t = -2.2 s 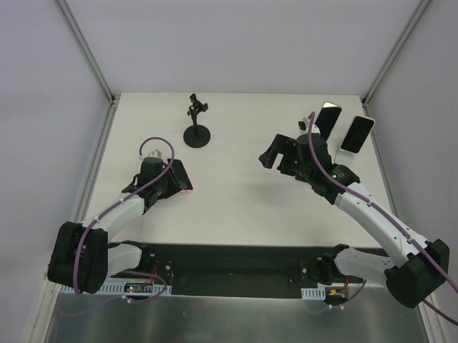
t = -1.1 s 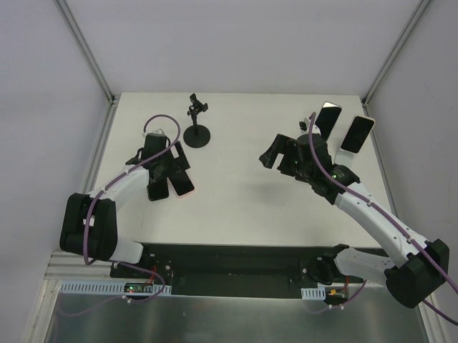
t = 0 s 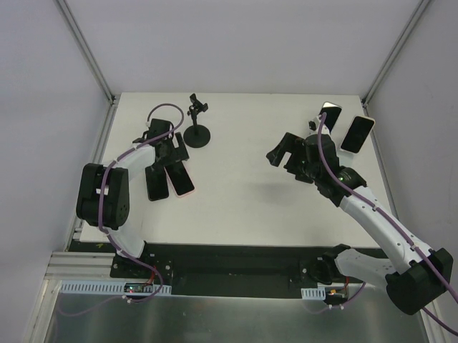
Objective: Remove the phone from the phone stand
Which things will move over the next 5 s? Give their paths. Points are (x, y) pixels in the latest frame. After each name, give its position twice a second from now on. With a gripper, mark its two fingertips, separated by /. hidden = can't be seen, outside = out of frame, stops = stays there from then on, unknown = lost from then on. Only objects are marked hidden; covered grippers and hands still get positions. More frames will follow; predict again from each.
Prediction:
pink-cased phone: (180, 179) (180, 179) (180, 179) (177, 179) (172, 180) (169, 182) stops
black phone: (157, 182) (157, 182) (157, 182) (155, 182) (152, 182) (149, 182) stops
black folding phone stand: (307, 164) (307, 164) (307, 164) (307, 164) (307, 164) (307, 164) (307, 164) (307, 164) (303, 164) (286, 165) (262, 170)
robot's left gripper: (165, 166)/(187, 158) (177, 163)/(198, 158) (195, 174)/(217, 173) (189, 178)/(211, 176) (183, 180)/(205, 177) (177, 181)/(199, 177) (159, 164)/(184, 164) (146, 171)/(172, 173) (148, 171)/(175, 174) (166, 172)/(189, 178) (189, 160)/(208, 162)
robot's right gripper: (269, 155)/(290, 162) (269, 155)/(290, 163) (270, 158)/(291, 165) (270, 158)/(291, 165) (269, 159)/(291, 166) (283, 157)/(306, 164) (299, 153)/(323, 159) (300, 154)/(324, 159) (302, 154)/(320, 157) (289, 157)/(307, 157) (250, 165)/(266, 159)

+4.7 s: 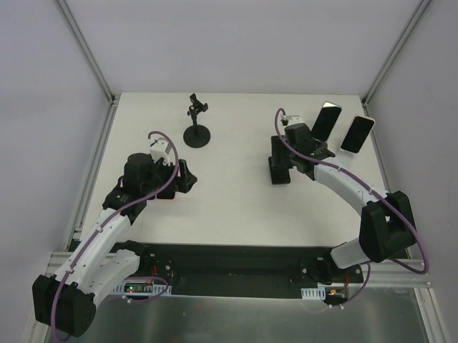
black folding phone stand: (280, 165) (250, 174) (241, 178) (242, 179) (200, 158) (163, 137) (165, 123) stops
robot's left gripper: (175, 172)/(196, 177) (202, 156)/(220, 157) (224, 160)/(237, 160) (236, 165)/(238, 165) (188, 134)/(190, 134) (158, 129)/(160, 128) (161, 114)/(163, 112) (163, 117)/(165, 114) (162, 131)/(173, 120) (153, 135)/(173, 123) (150, 165)/(175, 166)
robot's right gripper: (274, 158)/(291, 156) (241, 169)/(256, 161) (232, 176)/(246, 166) (235, 176)/(249, 165) (244, 172)/(265, 159) (265, 167)/(289, 158) (275, 167)/(300, 160) (276, 167)/(301, 160) (275, 167)/(300, 161) (293, 147)/(320, 148) (316, 124)/(340, 132)

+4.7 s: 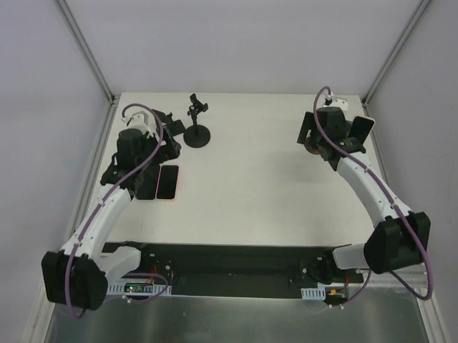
silver-edged phone: hidden hidden (326, 121) (326, 121) (322, 118) (308, 119) (270, 137) (241, 153) (232, 164) (233, 170) (232, 174)
robot's left gripper: (155, 150)/(178, 145) (149, 168)/(174, 170) (149, 168)/(174, 171) (150, 169)/(175, 171) (150, 169)/(175, 171) (150, 169)/(175, 171) (164, 168)/(186, 168) (189, 156)/(207, 152) (211, 160)/(227, 157) (231, 166)/(233, 166) (228, 168)/(229, 168)
robot's right gripper: (305, 135)/(331, 141) (317, 122)/(339, 131) (315, 121)/(337, 129) (316, 124)/(333, 130) (314, 125)/(332, 130) (304, 114)/(324, 116) (260, 138)/(280, 135) (228, 164)/(247, 159) (221, 171)/(239, 166) (225, 179)/(242, 173) (229, 181)/(249, 174)

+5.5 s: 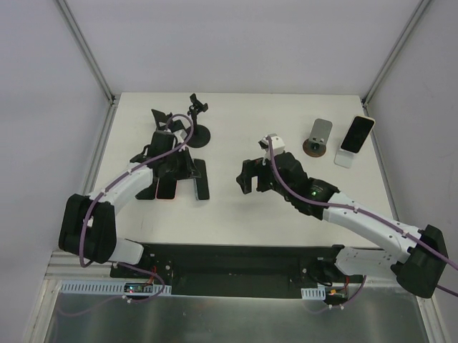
silver-edged phone: (201, 179) (196, 180) (194, 181) (192, 182) (192, 182) (192, 182) (189, 182) stops
robot's left gripper: (199, 174)/(200, 174) (194, 174)/(195, 174) (185, 176)/(193, 174) (182, 176)/(199, 172) (211, 178)/(232, 179) (208, 182)/(230, 184) (202, 181)/(224, 181) (200, 180)/(222, 179) (188, 155)/(212, 155) (157, 166)/(184, 168) (153, 168)/(180, 172)
robot's right gripper: (238, 178)/(260, 171) (245, 179)/(268, 171) (248, 179)/(271, 172) (248, 179)/(271, 172) (250, 177)/(274, 171) (252, 176)/(275, 171) (252, 177)/(275, 171) (253, 175)/(277, 170) (289, 148)/(315, 152) (314, 129)/(337, 137) (310, 131)/(332, 138)

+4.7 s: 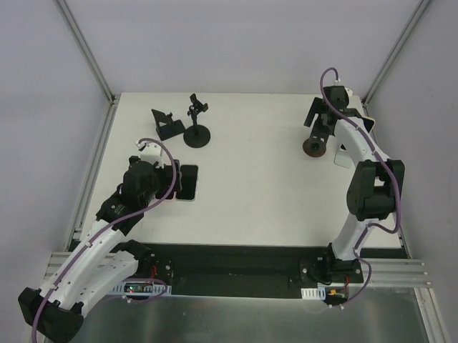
grey stand with round wooden base: (318, 137) (318, 137) (311, 140) (293, 147) (267, 160) (246, 170) (244, 171) (239, 167) (231, 150) (225, 133) (224, 133)
robot's left gripper: (153, 169)/(180, 173) (152, 167)/(179, 171) (154, 167)/(180, 171) (166, 167)/(191, 171) (195, 151)/(215, 151) (226, 153)/(240, 151) (241, 163)/(246, 163) (241, 159)/(242, 159) (220, 129)/(220, 129) (223, 124)/(224, 124) (223, 122)/(225, 120)
robot's right gripper: (312, 125)/(335, 133) (309, 133)/(332, 140) (311, 135)/(326, 139) (300, 143)/(317, 145) (261, 164)/(276, 158) (243, 174)/(258, 164) (242, 175)/(256, 166) (242, 177)/(261, 164) (258, 176)/(281, 164) (270, 176)/(294, 166) (272, 177)/(295, 167)

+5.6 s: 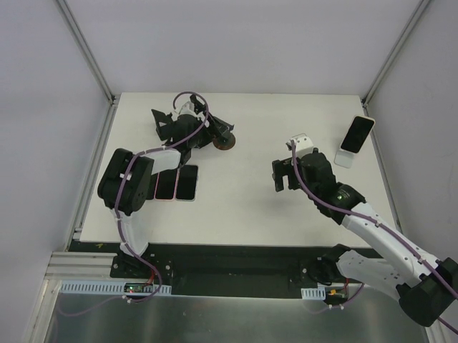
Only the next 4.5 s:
cream-cased phone: (357, 134) (357, 134) (357, 134) (357, 134) (357, 134) (357, 134) (349, 130) (316, 135) (266, 157) (253, 163)
robot's left gripper: (213, 135)/(227, 127) (190, 139)/(211, 137) (161, 158)/(187, 161) (161, 161)/(187, 165) (162, 163)/(187, 166) (162, 163)/(187, 167) (163, 163)/(188, 167) (169, 164)/(193, 169) (187, 162)/(208, 167) (219, 171)/(238, 182)
robot's right gripper: (274, 174)/(298, 166) (308, 150)/(334, 153) (341, 133)/(365, 142) (345, 130)/(369, 137) (345, 130)/(368, 136) (346, 132)/(366, 136) (346, 127)/(366, 131) (305, 128)/(325, 128) (254, 158)/(271, 156) (241, 164)/(258, 166)

